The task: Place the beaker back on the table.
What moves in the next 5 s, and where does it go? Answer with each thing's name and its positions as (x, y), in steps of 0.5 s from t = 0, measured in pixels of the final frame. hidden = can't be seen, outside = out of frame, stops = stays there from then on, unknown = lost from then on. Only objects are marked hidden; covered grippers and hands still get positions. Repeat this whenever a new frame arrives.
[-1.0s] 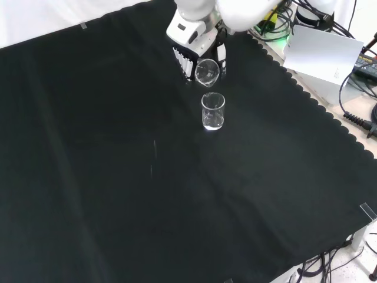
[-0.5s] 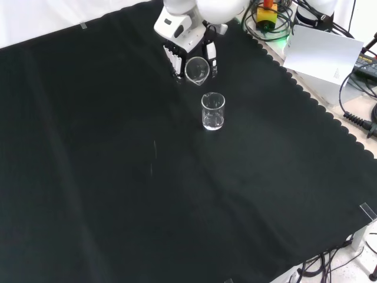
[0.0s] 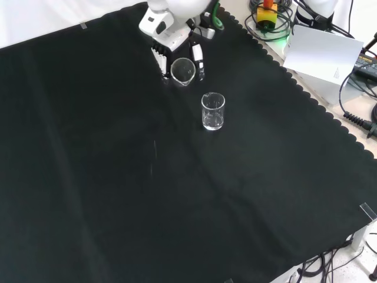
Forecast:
clear glass beaker: (183, 73) (168, 80) (156, 90) (156, 100) (156, 106) (152, 109) (148, 112) (146, 113) (142, 115) stops
robot's hand: (184, 81) (168, 85) (157, 97) (157, 107) (158, 112) (153, 115) (148, 118) (149, 118) (140, 119) (139, 116) (139, 106)

